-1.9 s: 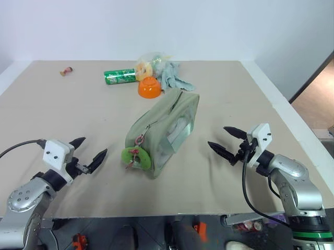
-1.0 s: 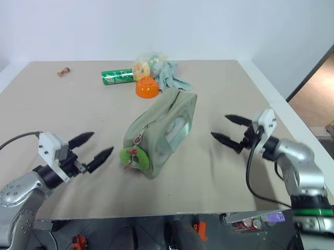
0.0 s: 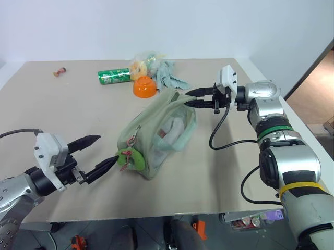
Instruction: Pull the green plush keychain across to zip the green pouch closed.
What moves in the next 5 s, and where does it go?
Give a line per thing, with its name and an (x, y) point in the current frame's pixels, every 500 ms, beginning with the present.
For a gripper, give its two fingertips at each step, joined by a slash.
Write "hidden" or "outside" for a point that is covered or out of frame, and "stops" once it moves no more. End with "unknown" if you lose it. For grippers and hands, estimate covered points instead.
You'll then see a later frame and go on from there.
green zippered pouch: (158, 132) (160, 124) (164, 120) (167, 123) (169, 125) stops
green plush keychain: (130, 158) (121, 133) (117, 119) (120, 118) (122, 118) (122, 117) (122, 116) (123, 116) stops
left gripper: (101, 136)/(119, 156) (100, 129)/(118, 148) (101, 125)/(119, 143) (103, 123)/(121, 141) (104, 122)/(122, 139) (106, 118)/(124, 134) (108, 115)/(126, 128) (108, 112)/(125, 125) (104, 112)/(122, 125) (101, 112)/(118, 125) (106, 111)/(122, 125)
right gripper: (185, 94)/(184, 104) (193, 97)/(191, 104) (200, 104)/(198, 110) (205, 112)/(200, 123) (209, 115)/(201, 132) (208, 117)/(202, 129) (207, 119)/(203, 125) stops

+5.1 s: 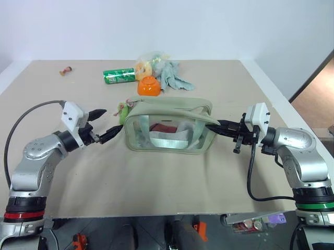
green plush keychain: (124, 114) (125, 114) (123, 107) (132, 102) (142, 97) (150, 95) (152, 98) (151, 97) (150, 97) stops
left gripper: (107, 110)/(123, 125) (117, 110)/(130, 128) (124, 115)/(125, 117) (133, 110)/(135, 113) (143, 106)/(145, 110) (150, 105)/(152, 109) (152, 97)/(157, 111) (124, 97)/(137, 118) (125, 104)/(140, 123) (136, 113)/(141, 119) (138, 117)/(140, 120)
right gripper: (209, 120)/(205, 126) (210, 120)/(206, 124) (210, 119)/(206, 124) (210, 119)/(206, 124) (210, 119)/(206, 124) (210, 119)/(206, 124) (210, 120)/(207, 125) (210, 119)/(207, 124) (210, 118)/(206, 123) (209, 118)/(206, 122) (211, 101)/(205, 111)

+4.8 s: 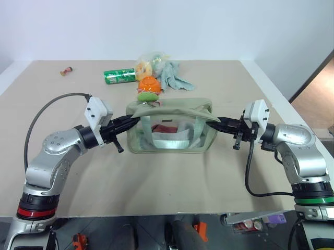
green zippered pouch: (171, 126) (171, 127) (173, 130) (176, 133) (175, 135) (175, 135) (174, 132) (174, 128) (173, 125) stops
green plush keychain: (148, 97) hidden hidden (153, 115) (153, 118) (153, 117) (154, 111) (160, 99) (166, 89) (189, 82) (219, 97)
left gripper: (138, 115)/(140, 118) (138, 120)/(140, 123) (139, 124)/(142, 127) (141, 126)/(143, 130) (140, 125)/(143, 129) (140, 124)/(143, 127) (140, 121)/(143, 125) (140, 117)/(142, 120) (139, 114)/(141, 117) stops
right gripper: (209, 118)/(206, 122) (215, 76)/(204, 94) (198, 63)/(188, 90) (164, 89)/(163, 113) (157, 104)/(158, 118) (154, 111)/(155, 115) (155, 104)/(154, 108) (159, 90)/(158, 95) (168, 80)/(167, 85) (197, 76)/(195, 80) (226, 90)/(224, 94)

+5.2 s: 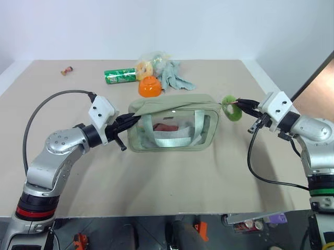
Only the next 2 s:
green plush keychain: (232, 108) (230, 125) (224, 129) hidden hidden
left gripper: (139, 113)/(141, 116) (138, 114)/(140, 117) (138, 112)/(140, 115) (122, 106)/(132, 113) (100, 98)/(119, 111)
right gripper: (236, 100)/(235, 104) (229, 117)/(227, 119) (220, 122)/(217, 127) (227, 122)/(219, 136) (245, 120)/(230, 138)

